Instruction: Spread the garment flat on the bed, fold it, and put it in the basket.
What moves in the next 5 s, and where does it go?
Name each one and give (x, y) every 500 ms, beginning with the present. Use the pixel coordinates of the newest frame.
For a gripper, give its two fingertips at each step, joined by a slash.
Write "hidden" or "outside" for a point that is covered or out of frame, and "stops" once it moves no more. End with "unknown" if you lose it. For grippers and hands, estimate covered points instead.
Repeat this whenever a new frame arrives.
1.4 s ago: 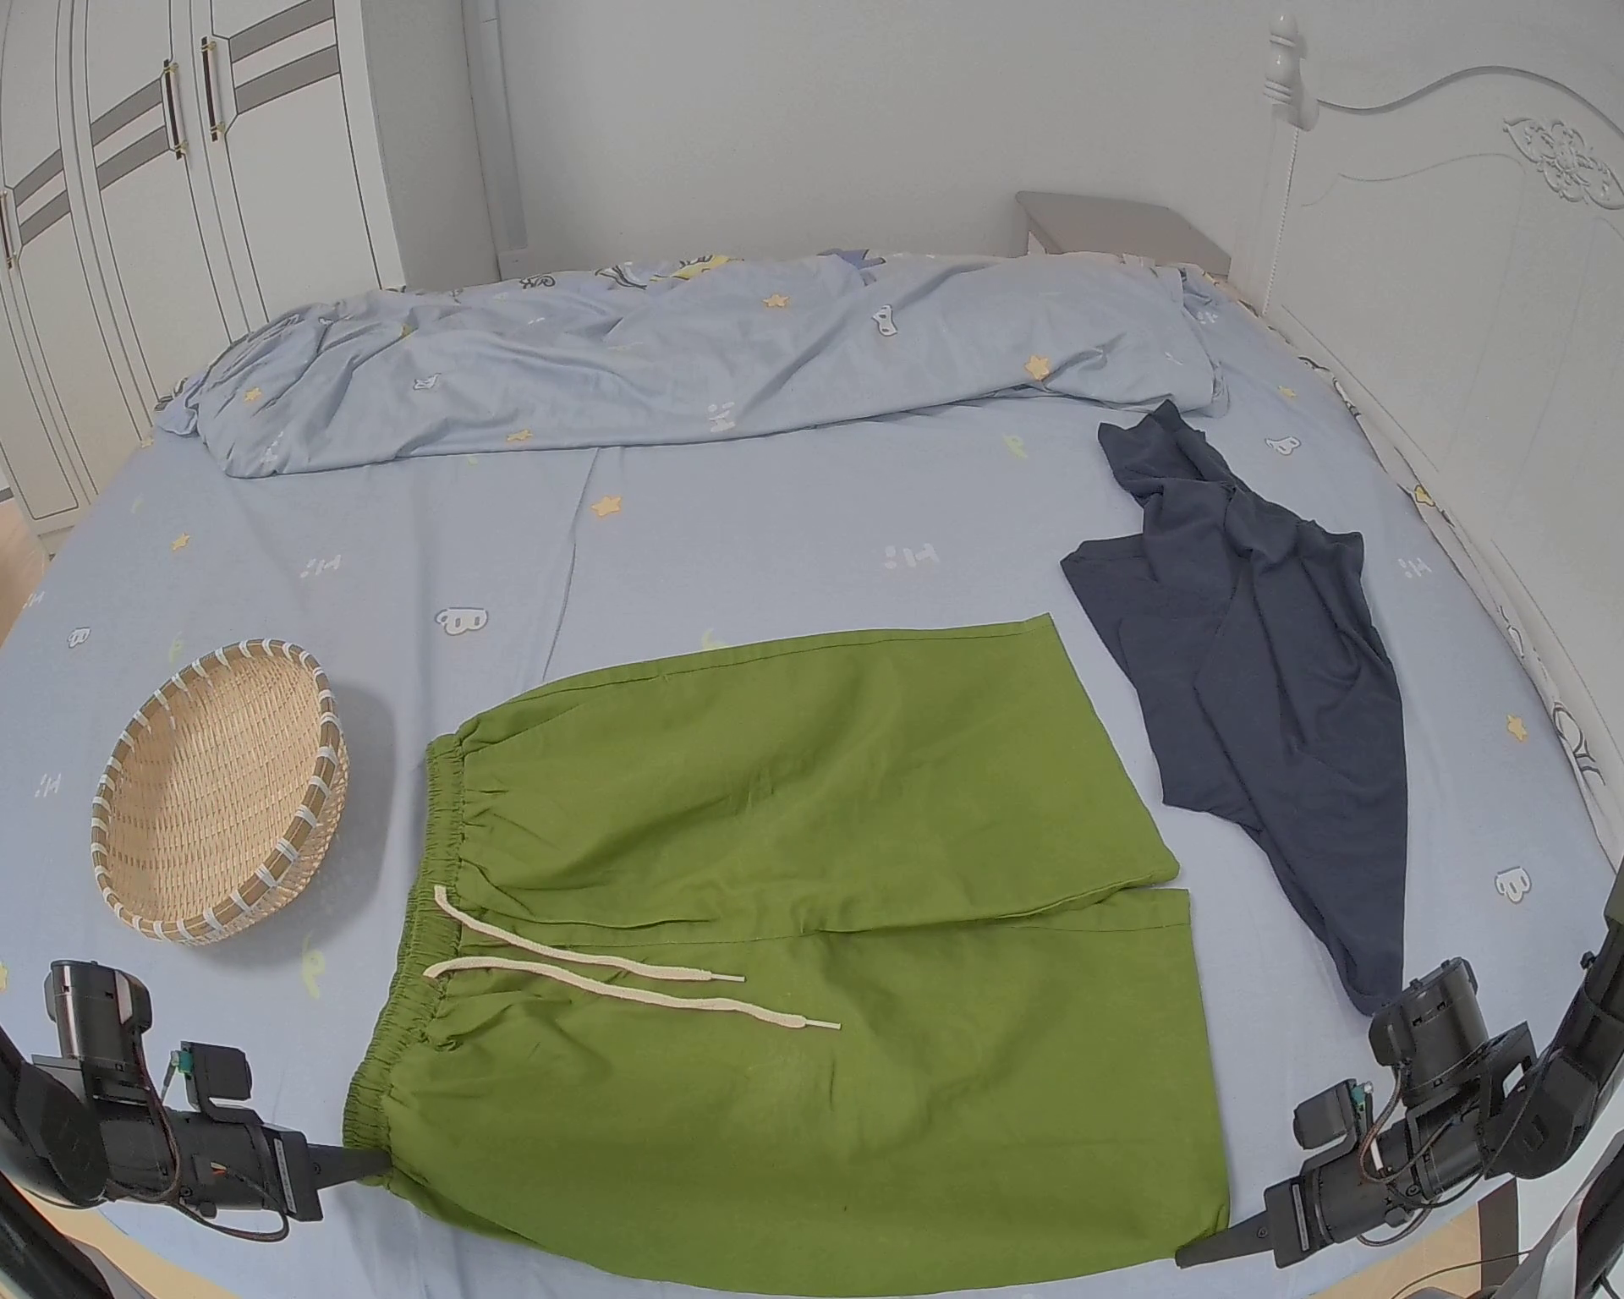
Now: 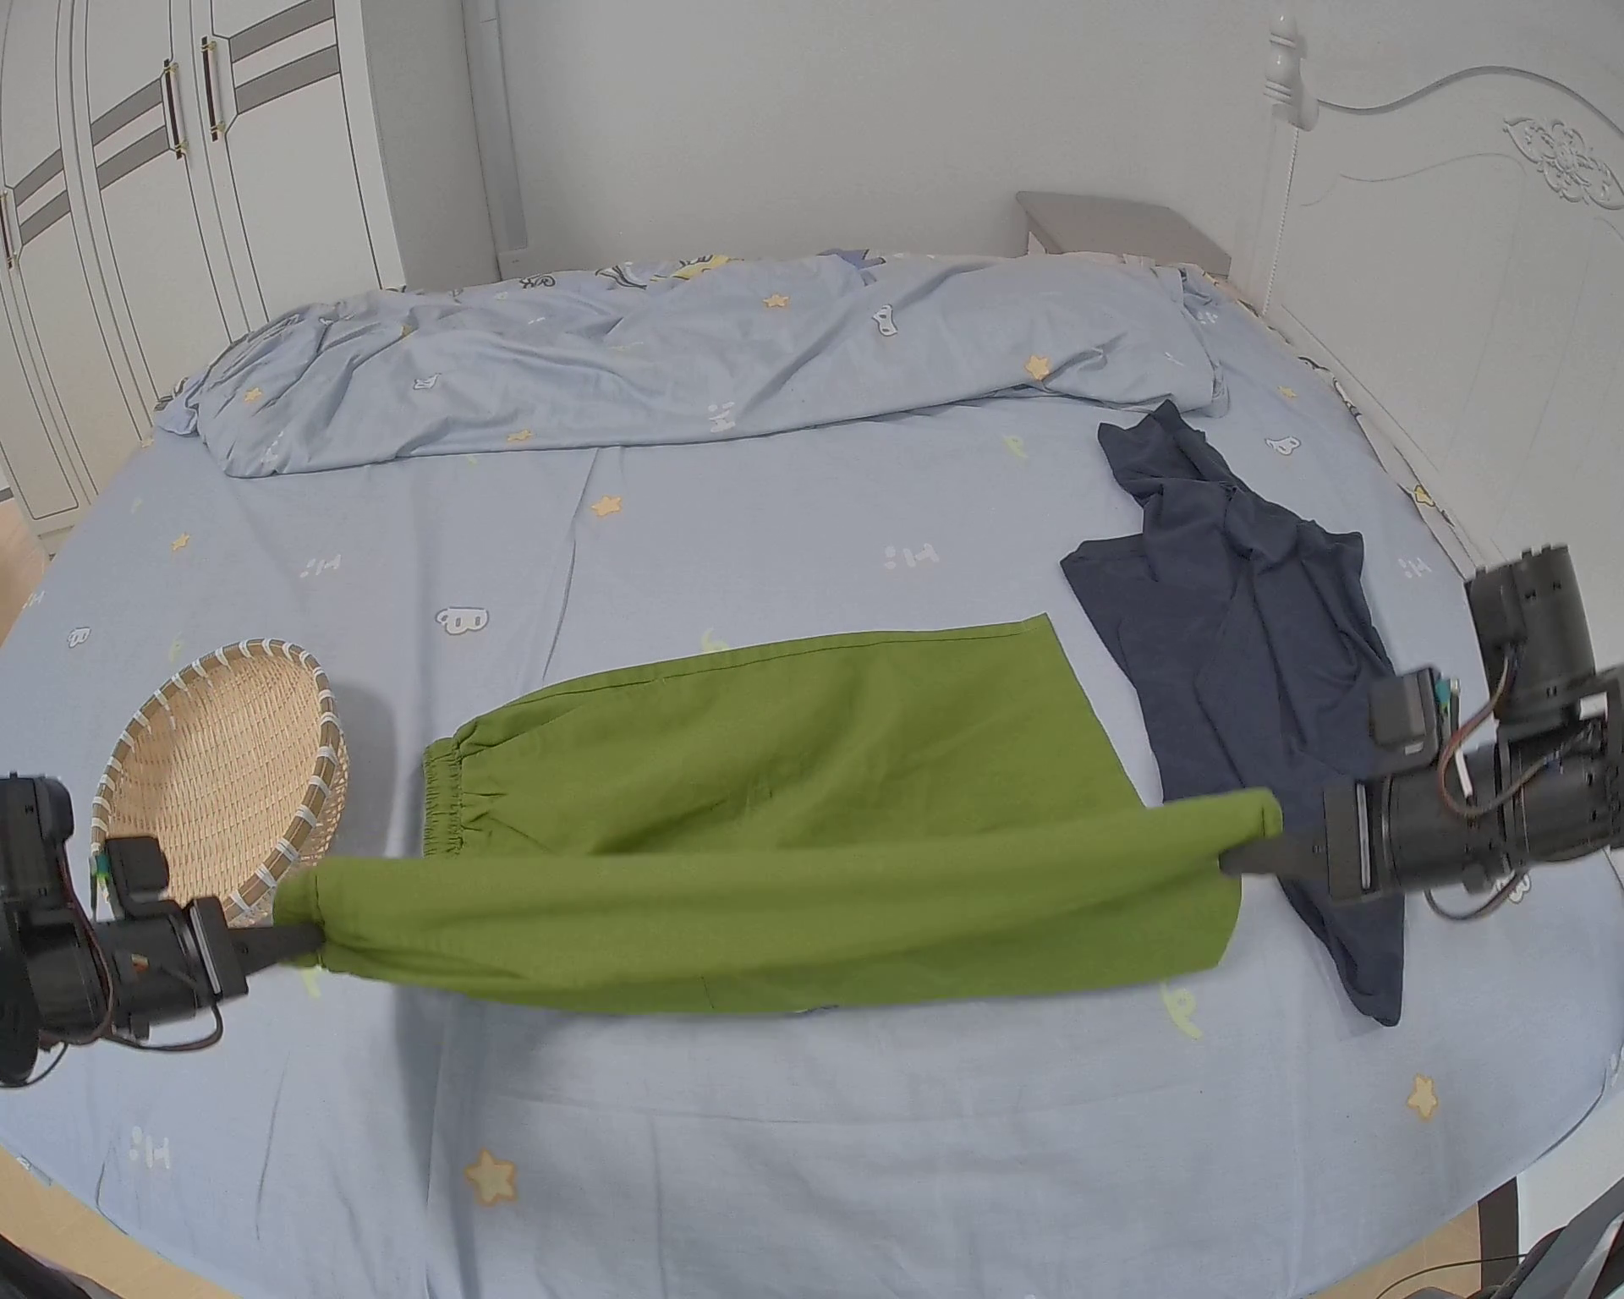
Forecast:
green shorts: (802, 842) (807, 821) (813, 799) (820, 783) (827, 777) (811, 773) (794, 783) stops
robot's left gripper: (308, 937)/(315, 934) (349, 739)/(357, 734) (398, 709)/(406, 705) (400, 740)/(408, 737) (392, 780)/(400, 778) (367, 767)/(375, 765) (388, 749)/(396, 747) (406, 744)/(413, 741) (412, 747)/(420, 745) (416, 748)/(432, 743) (407, 738)/(487, 718)
robot's right gripper: (1230, 865)/(1238, 865) (1164, 633)/(1172, 635) (1160, 543)/(1168, 546) (1157, 595)/(1165, 597) (1190, 570)/(1198, 572) (1144, 557)/(1152, 559) (1122, 607)/(1130, 609) (1128, 632)/(1135, 634) (1120, 643)/(1127, 645) (1105, 661)/(1115, 664) (1043, 662)/(1132, 681)

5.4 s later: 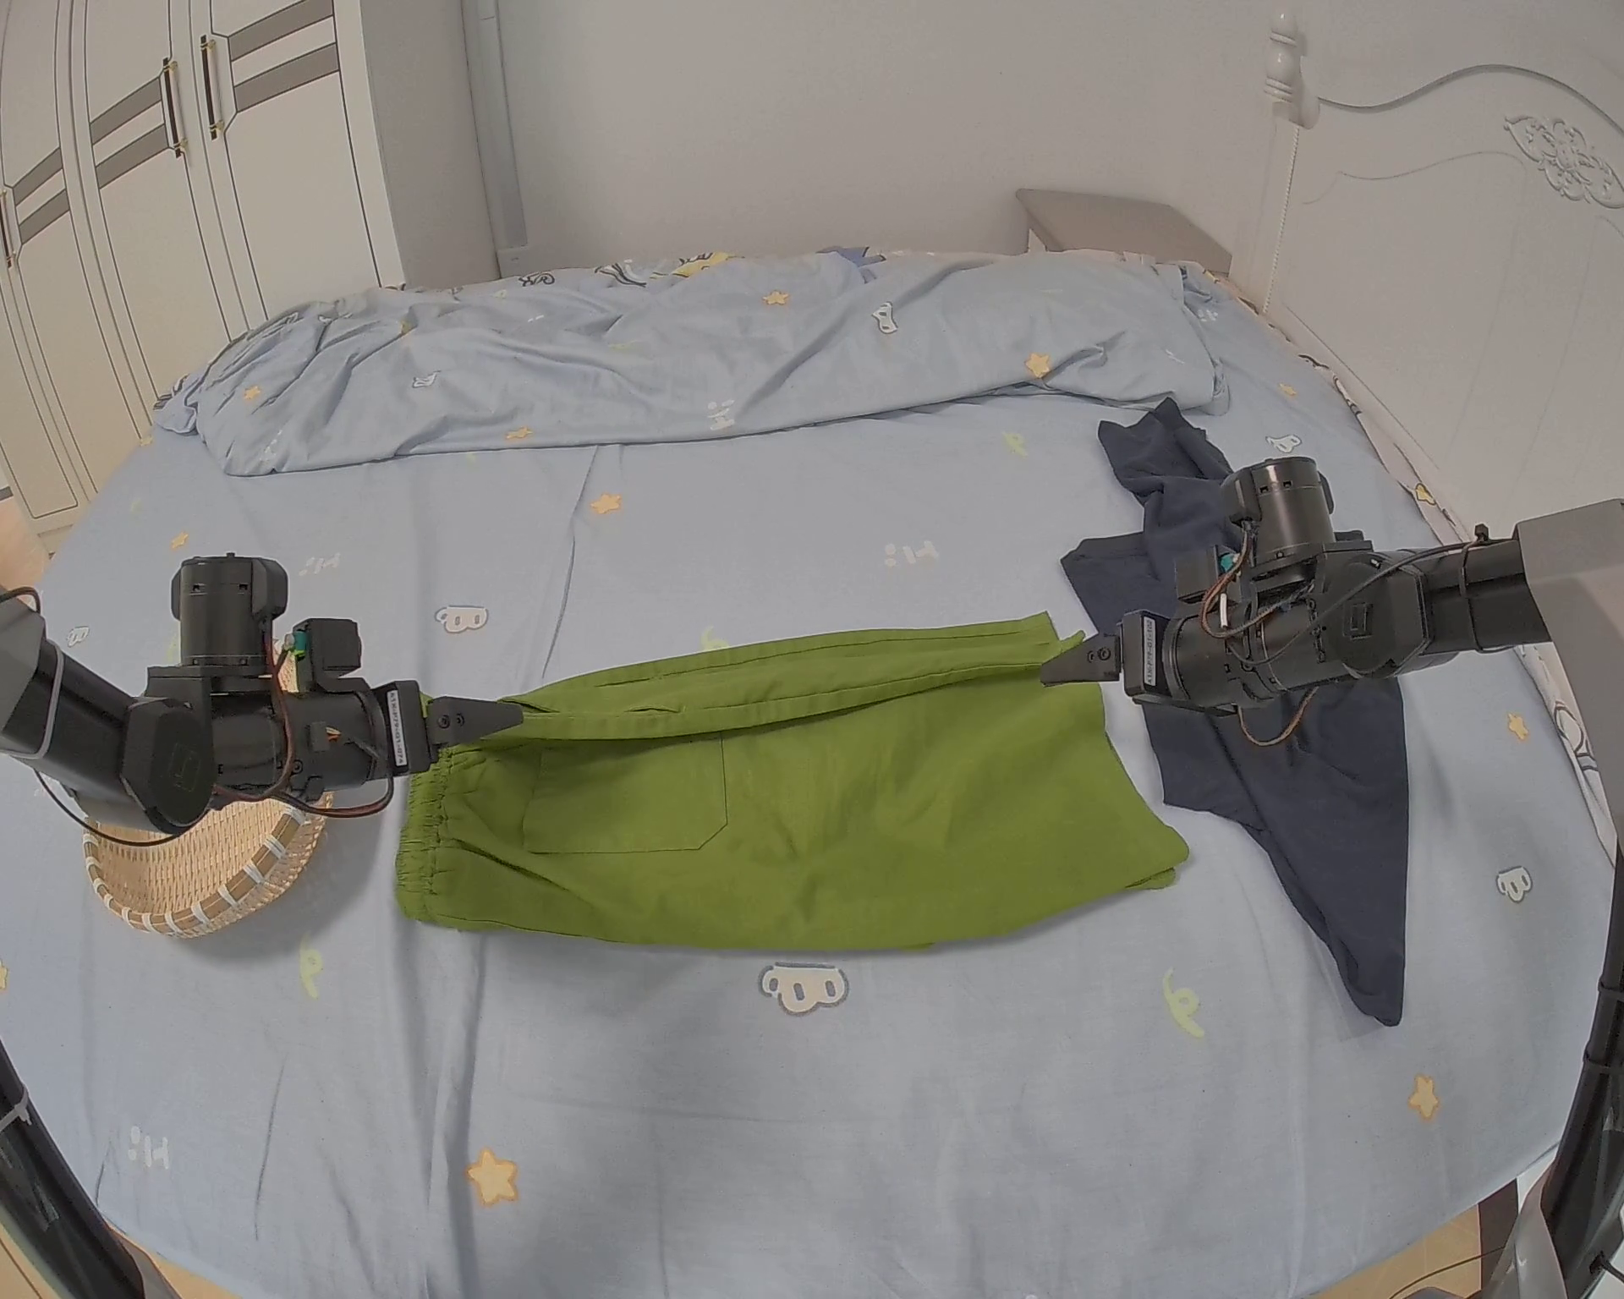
green shorts: (799, 794) (782, 779) (782, 780) (782, 781) (782, 781) (782, 782) (782, 784) (767, 772) stops
robot's left gripper: (432, 730)/(515, 714) (472, 649)/(547, 611) (458, 661)/(532, 618) (412, 770)/(484, 724) (428, 801)/(497, 761) (439, 828)/(508, 790) (474, 816)/(484, 810) (460, 765)/(472, 759) (444, 732)/(456, 725) stops
robot's right gripper: (1046, 675)/(1135, 695) (1059, 664)/(1147, 687) (1095, 664)/(1183, 693) (1141, 650)/(1211, 695) (1129, 662)/(1200, 707) (1128, 667)/(1199, 712) (1127, 671)/(1198, 715) (1128, 675)/(1199, 718) (1098, 768)/(1171, 803) (1071, 820)/(1145, 854) (1107, 842)/(1114, 845)

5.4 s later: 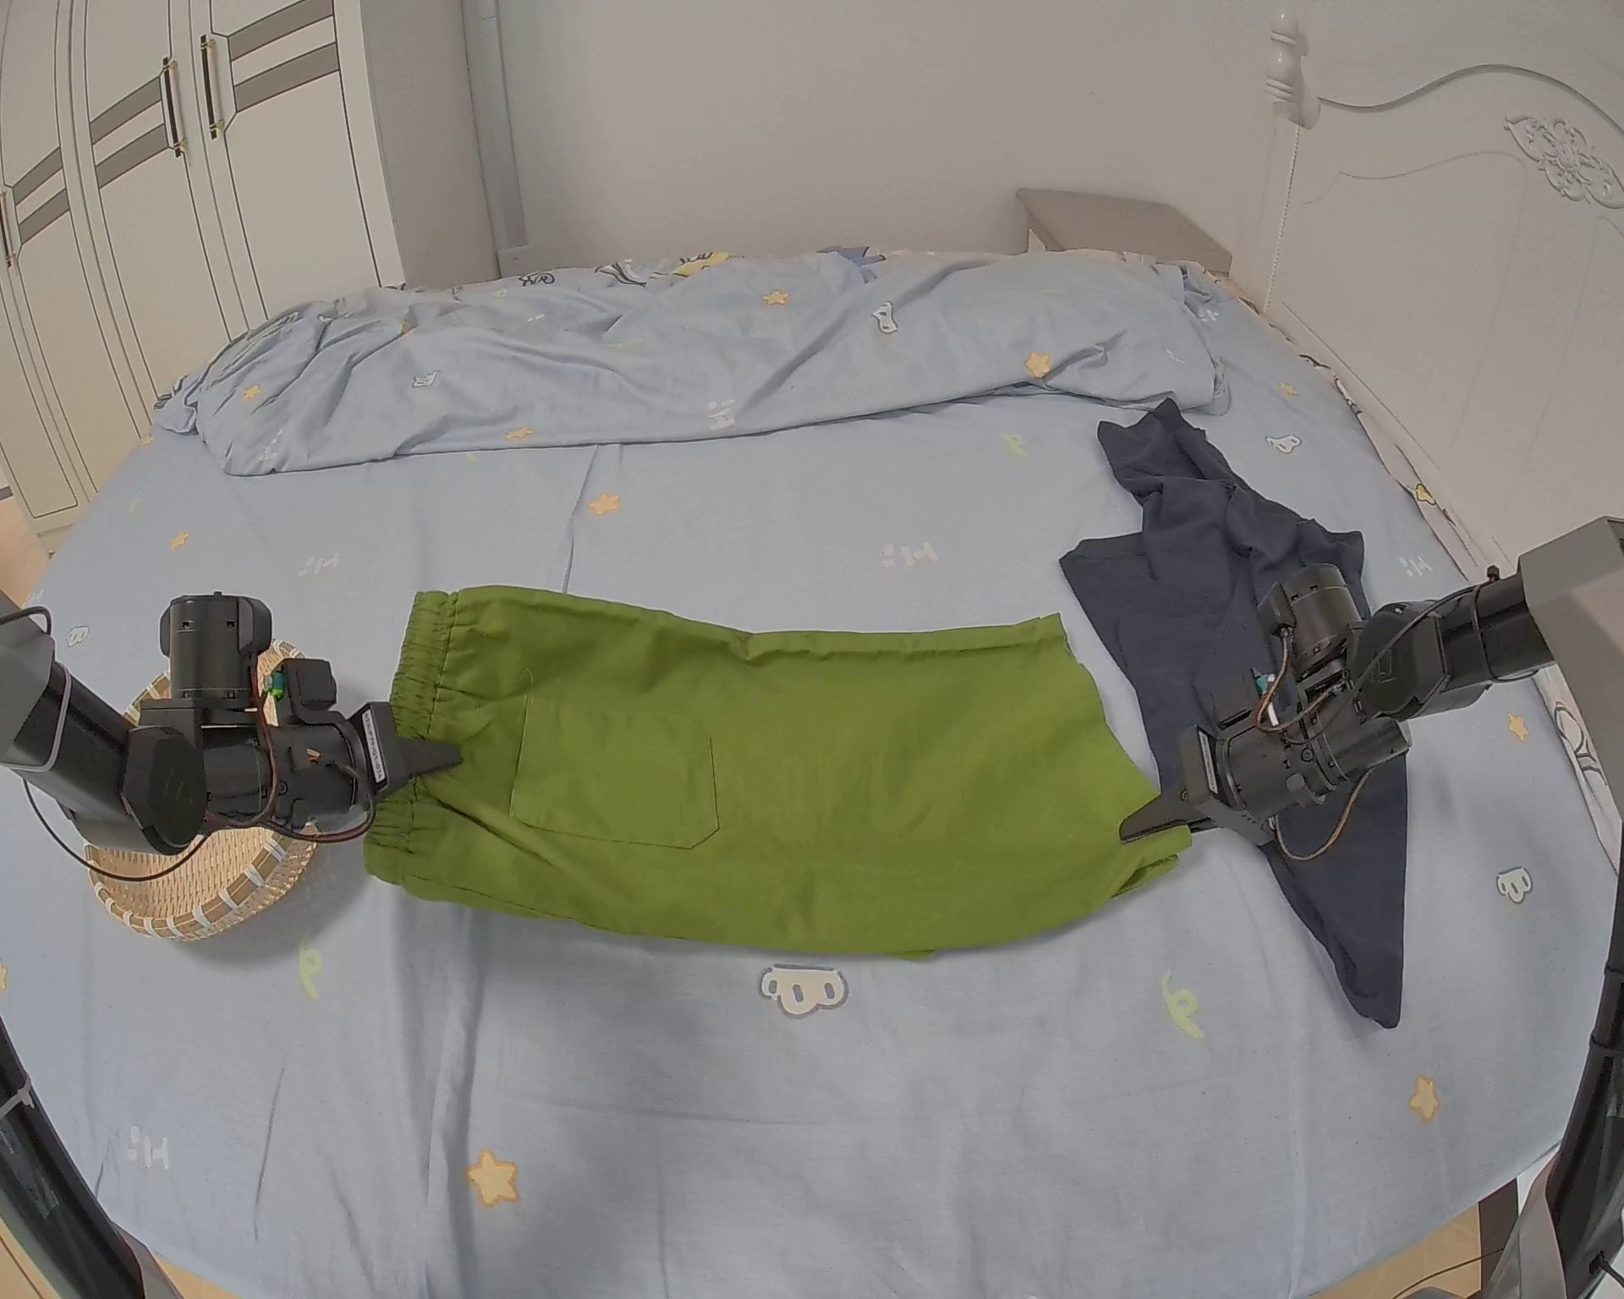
green shorts: (754, 776) (756, 868) (754, 1012) (728, 1024) (703, 1035) (683, 1036) (713, 1032) (794, 1038) (853, 1055) (850, 1066) (850, 1071)
robot's left gripper: (443, 759)/(455, 752) (401, 838)/(413, 834) (368, 990)/(381, 989) (353, 1004)/(366, 1003) (313, 975)/(326, 974) (275, 939)/(289, 939) (387, 898)/(405, 897) (658, 885)/(689, 886) (866, 947)/(920, 945) (839, 948)/(1035, 917) (661, 918)/(792, 861)
robot's right gripper: (1126, 833)/(1133, 836) (1179, 921)/(1186, 924) (1164, 1108)/(1172, 1108) (1159, 1154)/(1169, 1152) (1133, 1124)/(1215, 1115) (1189, 960)/(1276, 961) (1198, 948)/(1285, 950) (1200, 951)/(1287, 954) (1196, 966)/(1284, 969) (1193, 974)/(1282, 976) (1146, 1012)/(1233, 1005)

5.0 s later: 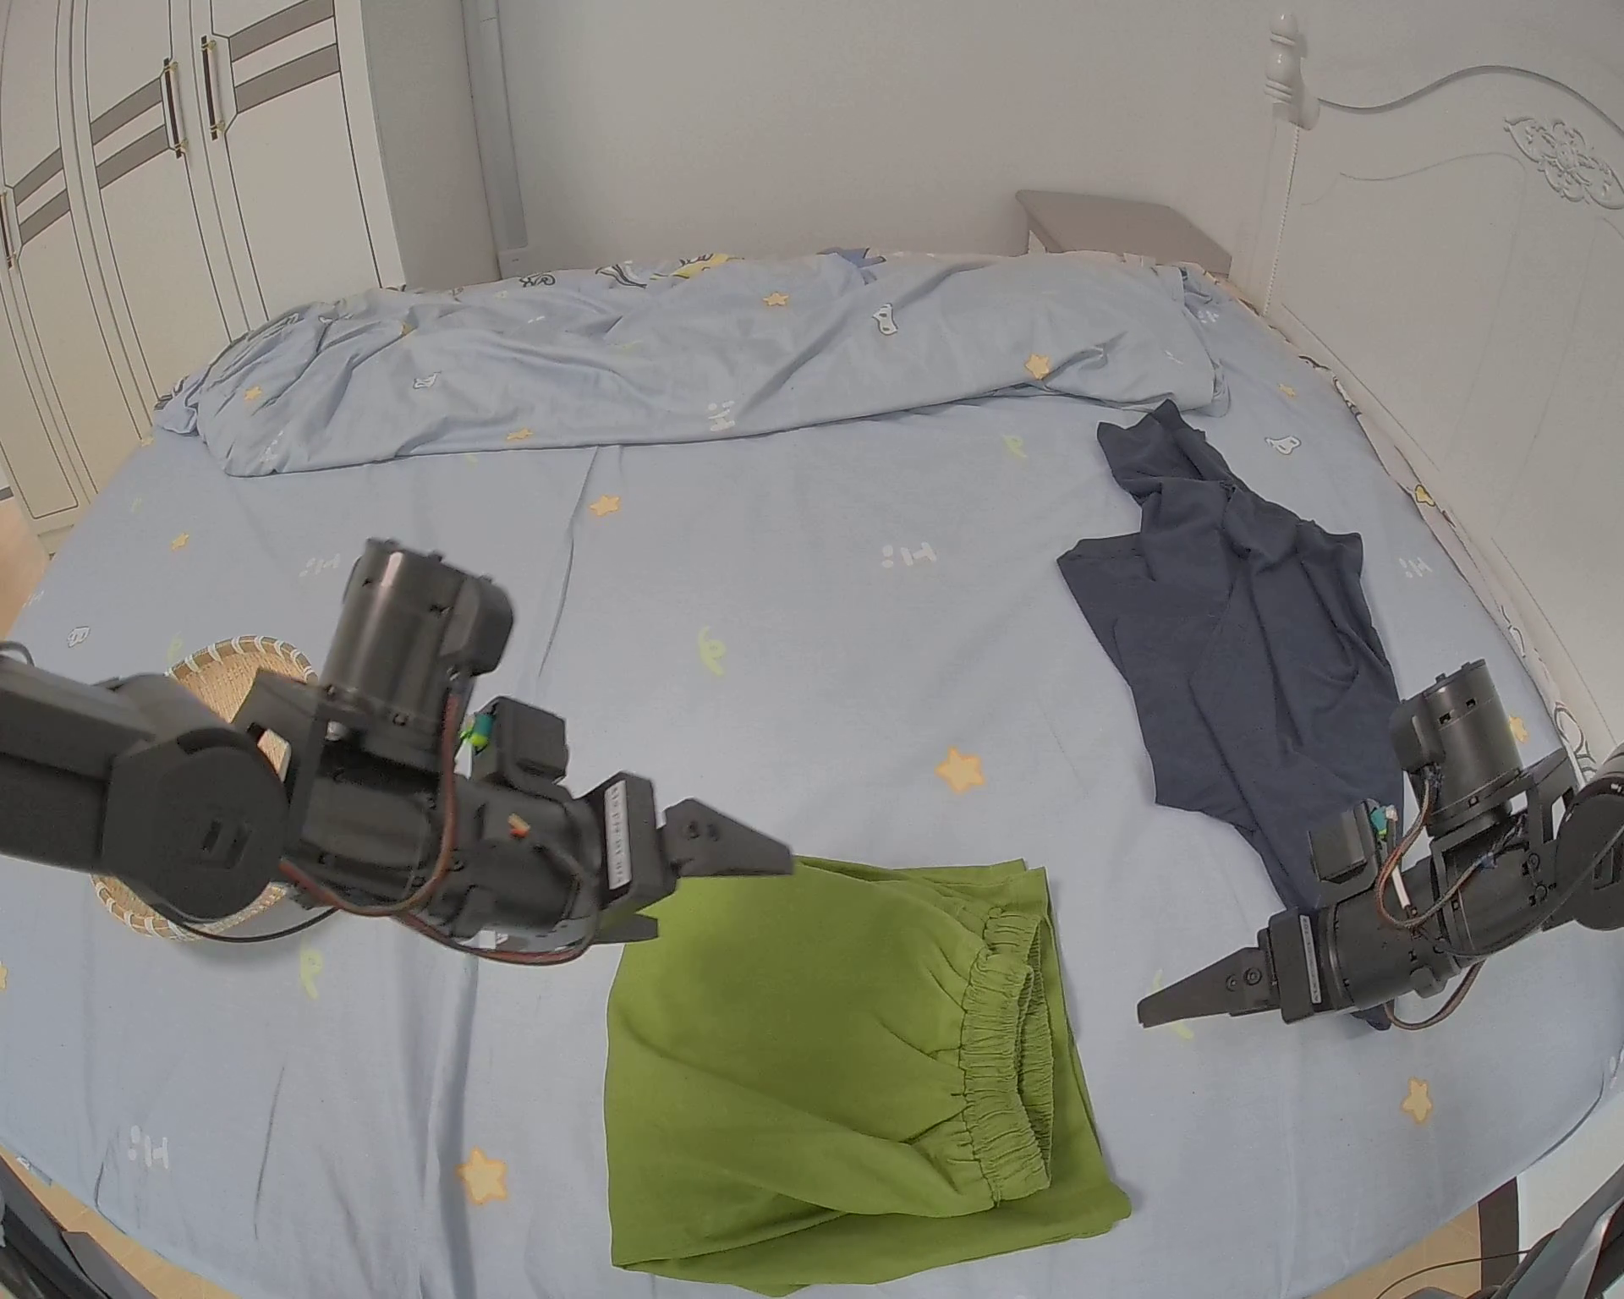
green shorts: (850, 1071) (850, 1071) (850, 1071) (854, 1071) (863, 1071) (881, 1071) (888, 1071) (886, 1071) (881, 1067) (853, 1049) (803, 1030)
robot's left gripper: (661, 918)/(792, 861) (556, 972)/(644, 960) (574, 972)/(662, 962) (574, 965)/(663, 954) (578, 971)/(667, 960) (622, 1001)/(713, 990) (674, 1028)/(769, 1017) (715, 1069)/(814, 1055) (780, 1086)/(823, 1079) (761, 1022)/(770, 1019) (699, 916)/(707, 913)
robot's right gripper: (1146, 1012)/(1233, 1005) (1024, 1137)/(1116, 1106) (964, 1157)/(1055, 1131) (964, 1159)/(1021, 1145) (1020, 1125)/(1031, 1123) (1063, 1132)/(1074, 1130) (1041, 1134)/(1111, 1122) (1036, 1134)/(1119, 1122) (1038, 1132)/(1121, 1120) (1061, 1014)/(1140, 1032) (1097, 944)/(1171, 975)

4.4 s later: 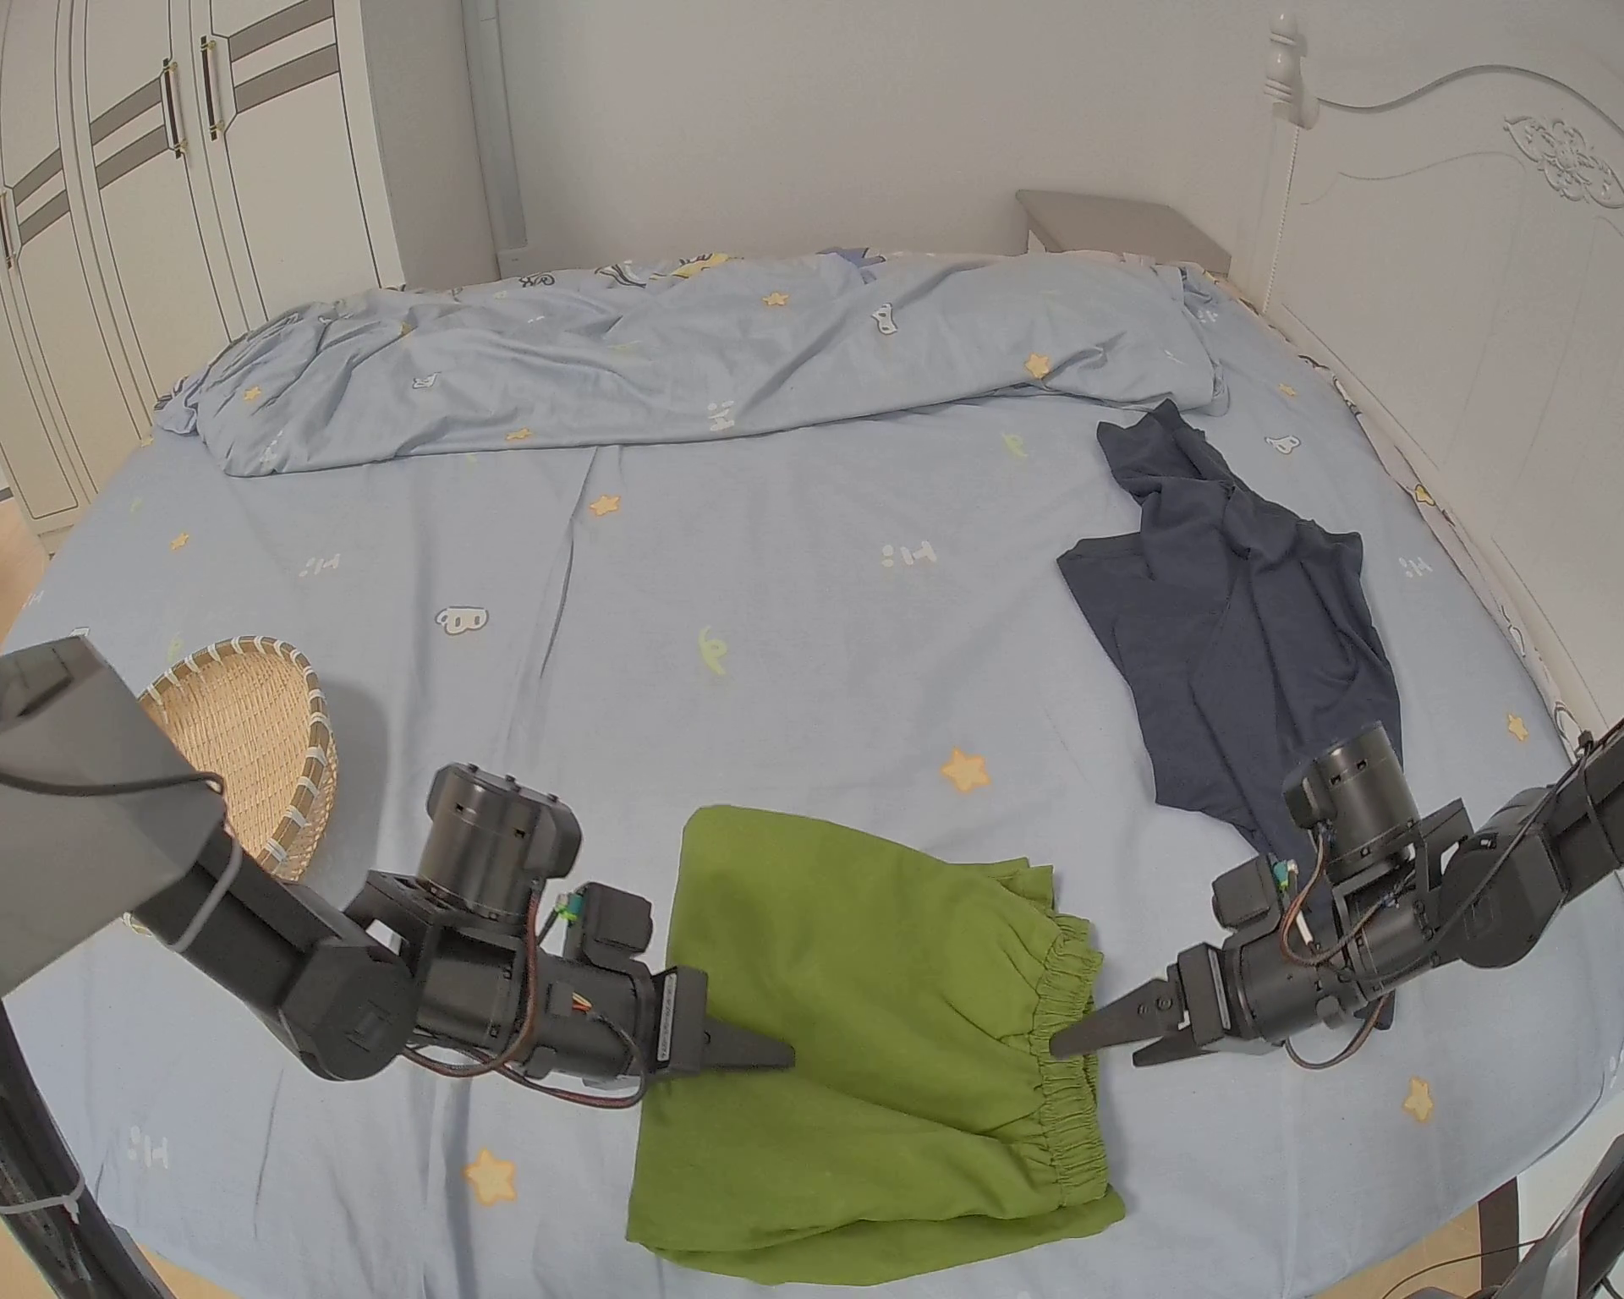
green shorts: (863, 1053) (813, 1033) (763, 1014) (713, 995) (695, 973) (612, 864) (497, 741) (427, 741) (394, 795) (381, 813) (381, 816)
robot's left gripper: (780, 1052)/(789, 1051) (703, 923)/(712, 920) (662, 933)/(670, 930) (660, 935)/(668, 932) (668, 937)/(676, 937) (571, 761)/(580, 766) (415, 563)/(424, 565) (348, 660)/(356, 661) (270, 795)/(277, 794) (310, 859)/(318, 858) (318, 881)/(375, 878)
robot's right gripper: (1055, 1052)/(1136, 1060) (1086, 954)/(1162, 983) (1109, 938)/(1182, 970) (1110, 943)/(1183, 974) (1110, 947)/(1184, 977) (1114, 944)/(1188, 973) (1111, 948)/(1186, 975) (1110, 955)/(1184, 980) (1090, 986)/(1167, 1004) stops

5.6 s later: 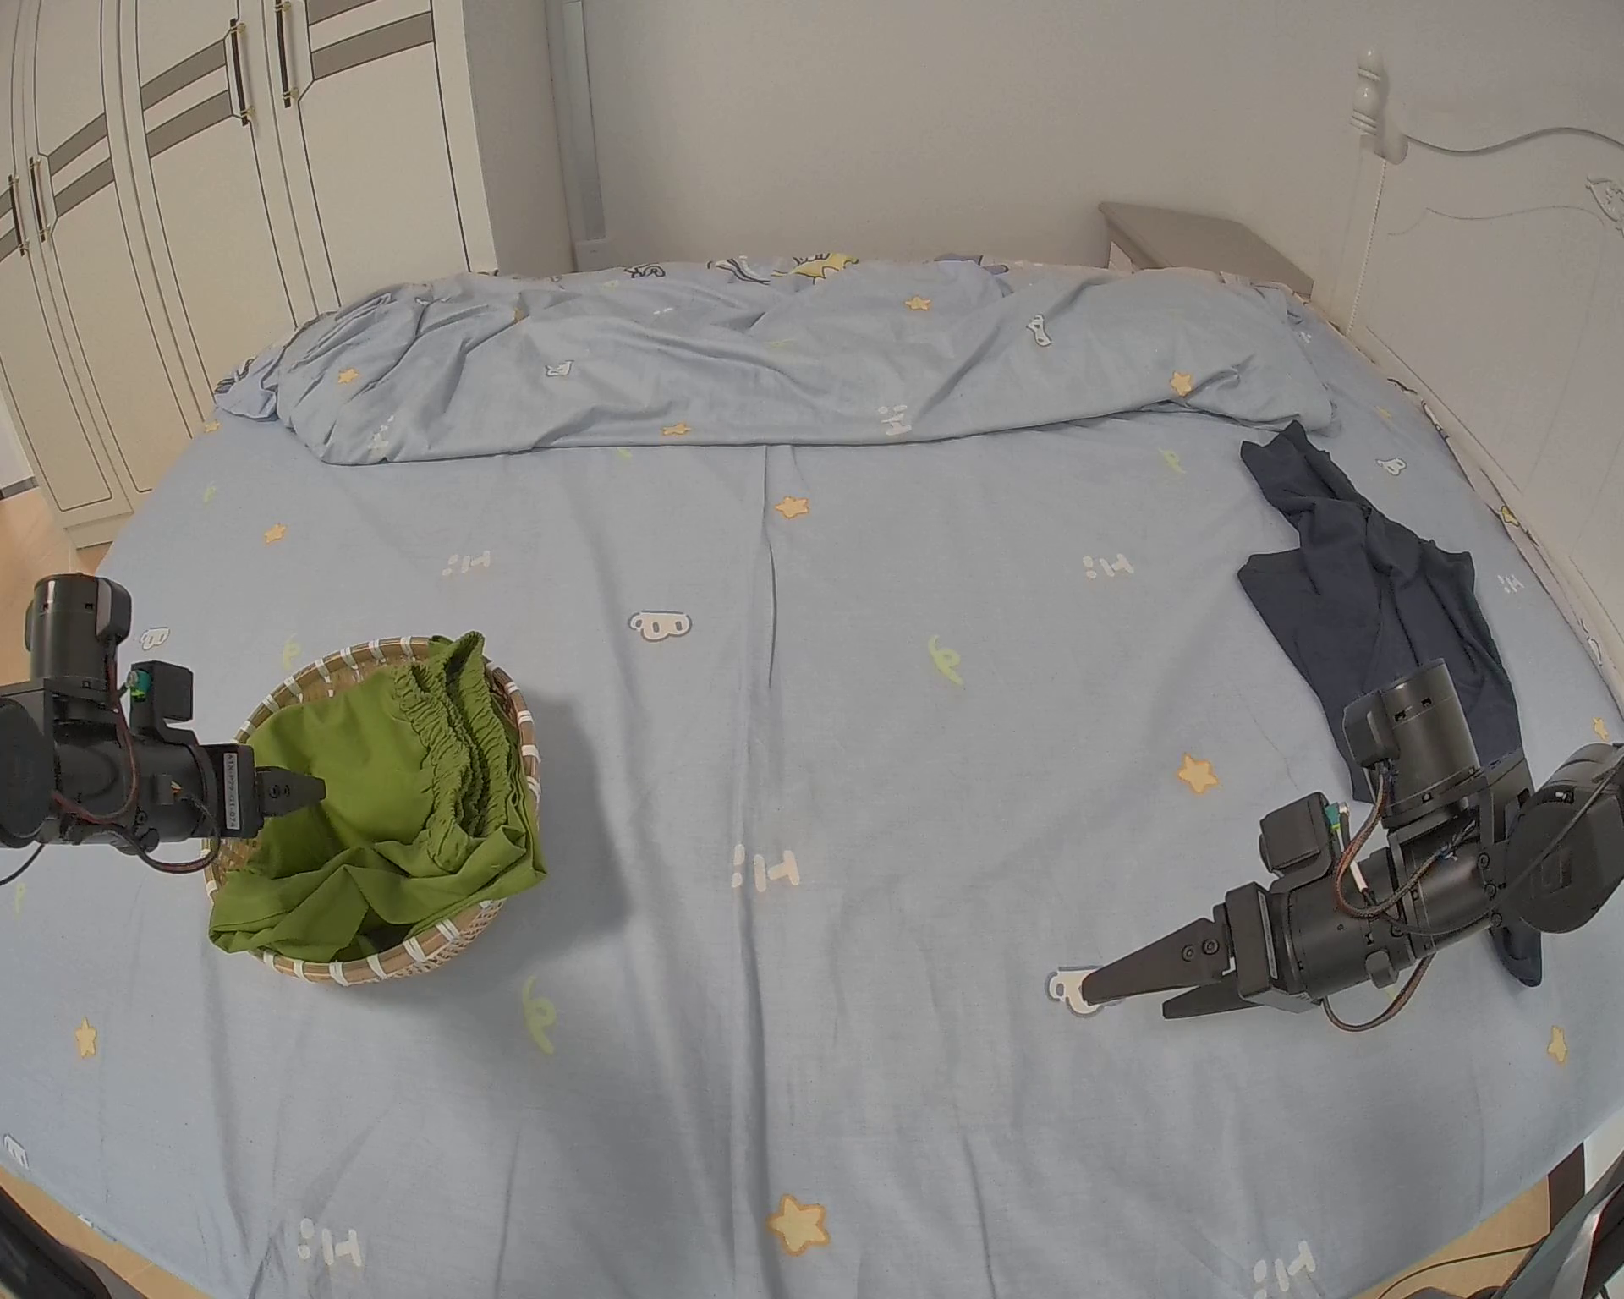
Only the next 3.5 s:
robot's left gripper: (222, 786)/(319, 788) (179, 735)/(286, 737) (76, 888)/(179, 909) (33, 1097)/(115, 1125) (57, 1104)/(157, 1150) (70, 1088)/(184, 1148) stops
robot's right gripper: (1088, 992)/(1166, 1008) (1152, 968)/(1230, 956) (1397, 925)/(1456, 868) (1508, 1068)/(1572, 989) (1475, 1131)/(1558, 1050) (1496, 1089)/(1589, 1048) (1504, 1083)/(1594, 1049) (1486, 1104)/(1578, 1046)

